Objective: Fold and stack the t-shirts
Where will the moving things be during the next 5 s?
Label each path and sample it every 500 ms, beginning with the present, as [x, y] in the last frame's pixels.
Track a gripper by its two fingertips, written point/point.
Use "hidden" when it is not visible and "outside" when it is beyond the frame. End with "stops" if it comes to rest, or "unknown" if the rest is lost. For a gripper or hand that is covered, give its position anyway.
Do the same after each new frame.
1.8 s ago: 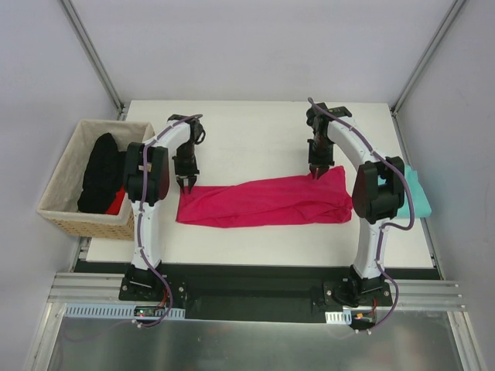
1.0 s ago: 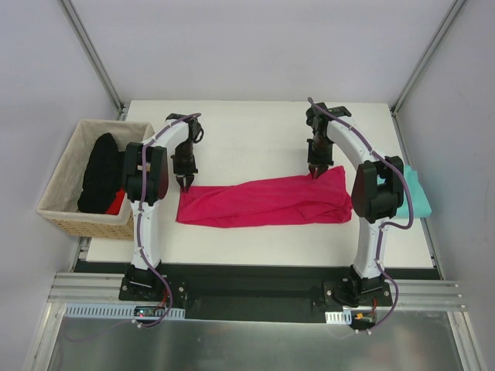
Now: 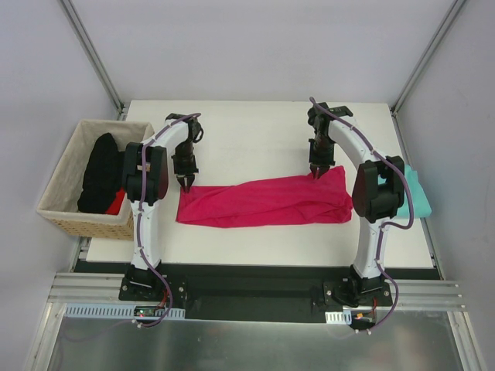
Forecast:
robot's left gripper: [185, 192]/[187, 192] [186, 193]/[187, 192] [187, 193]/[187, 193] [185, 187]/[185, 187] [180, 188]/[180, 188] [179, 180]/[179, 180] [177, 181]/[178, 181] [178, 177]/[179, 176] [185, 146]/[185, 146] [184, 139]/[185, 139] [184, 141]/[184, 141]
robot's right gripper: [315, 177]/[318, 178] [316, 177]/[318, 178] [316, 178]/[318, 178] [315, 178]/[318, 178] [315, 178]/[318, 179] [315, 179]/[318, 179] [316, 179]/[318, 179] [320, 186]/[321, 187] [318, 194]/[318, 194] [307, 206]/[307, 206] [310, 208]/[310, 208]

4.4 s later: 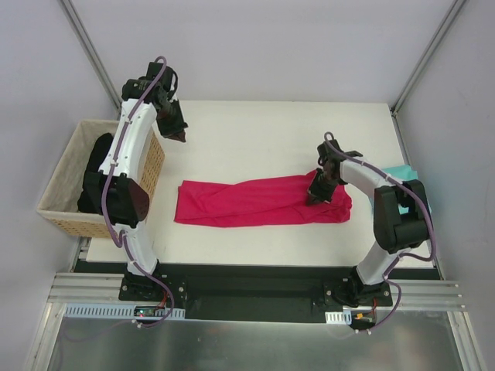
magenta t-shirt: [268, 201] [269, 194] [269, 187] [265, 178] [265, 178] [265, 178] [265, 178] [264, 178] [263, 178] [261, 177] [258, 175]
robot's left gripper: [185, 139]/[185, 139] [184, 142]/[184, 142] [182, 140]/[182, 140] [181, 141]/[181, 141] [182, 141]/[182, 141] [185, 142]/[185, 142] [183, 142]/[184, 142] [185, 138]/[185, 138] [184, 139]/[184, 139] [182, 145]/[182, 145] [183, 156]/[183, 156]
robot's right gripper: [307, 204]/[307, 204] [310, 210]/[310, 210] [310, 183]/[310, 183] [305, 160]/[305, 160] [313, 148]/[313, 148] [321, 168]/[321, 168] [328, 162]/[328, 162] [338, 168]/[338, 168] [335, 165]/[335, 165] [323, 154]/[323, 154] [328, 150]/[329, 151]

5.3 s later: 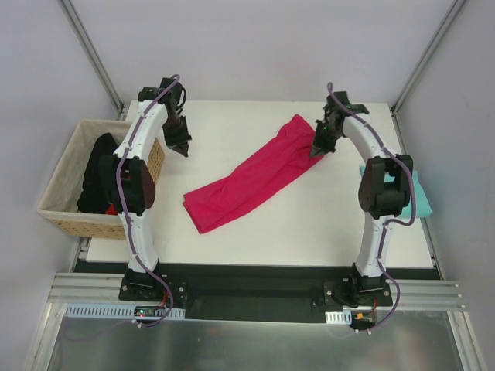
robot's left gripper: [187, 155]/[187, 155] [187, 152]/[188, 152] [186, 157]/[186, 157] [186, 158]/[186, 158] [186, 159]/[186, 159] [185, 158]/[186, 158] [186, 151]/[187, 151] [186, 151]/[186, 151] [184, 155]/[184, 155] [185, 176]/[186, 176] [188, 169]/[188, 169]
robot's right gripper: [309, 156]/[309, 156] [271, 179]/[271, 179] [269, 191]/[269, 191] [271, 199]/[272, 199] [279, 190]/[280, 190] [306, 153]/[306, 153] [324, 166]/[324, 166] [321, 164]/[321, 164] [310, 145]/[313, 146] [314, 142]/[314, 142] [254, 188]/[254, 188]

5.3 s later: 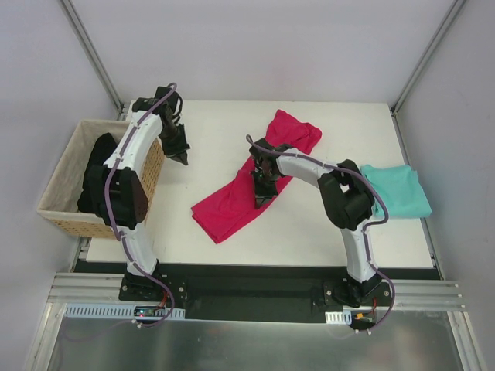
magenta t-shirt: [259, 177] [263, 179] [267, 181] [279, 182] [283, 183] stops
robot's left gripper: [187, 163]/[187, 163] [186, 160]/[186, 160] [185, 160]/[186, 160] [185, 160]/[186, 160] [185, 156]/[186, 155] [187, 149]/[187, 149] [189, 154]/[190, 154] [217, 188]/[218, 188] [223, 219]/[225, 219] [232, 220]/[233, 220] [245, 218]/[247, 218]
robot's right gripper: [256, 207]/[256, 207] [257, 212]/[257, 212] [270, 212]/[270, 212] [292, 209]/[292, 209] [303, 197]/[305, 197] [314, 153]/[314, 153] [323, 161]/[323, 161] [318, 165]/[320, 165] [315, 167]/[317, 167] [306, 165]/[308, 165] [299, 170]/[301, 170]

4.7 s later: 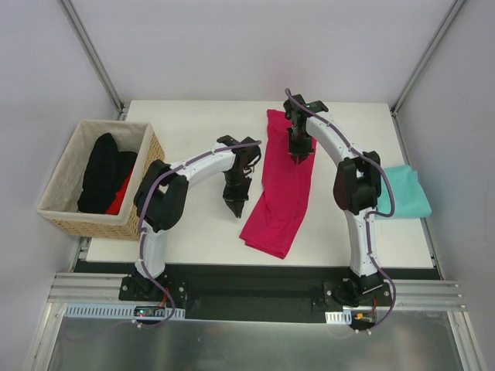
robot's left gripper: [239, 216]/[241, 216] [245, 220]/[249, 221] [244, 233]/[248, 233] [247, 236]/[251, 237] [249, 243]/[250, 243] [246, 249]/[247, 249] [244, 250]/[244, 250] [241, 237]/[245, 238] [240, 199]/[243, 199] [227, 206]/[231, 207] [226, 206]/[230, 206]
robot's right gripper: [297, 163]/[299, 163] [298, 167]/[301, 167] [297, 165]/[299, 165] [295, 163]/[297, 163] [291, 168]/[291, 169] [290, 172]/[290, 172] [293, 169]/[294, 169] [294, 154]/[301, 156] [294, 200]/[302, 201] [282, 230]/[300, 229] [285, 246]/[300, 246]

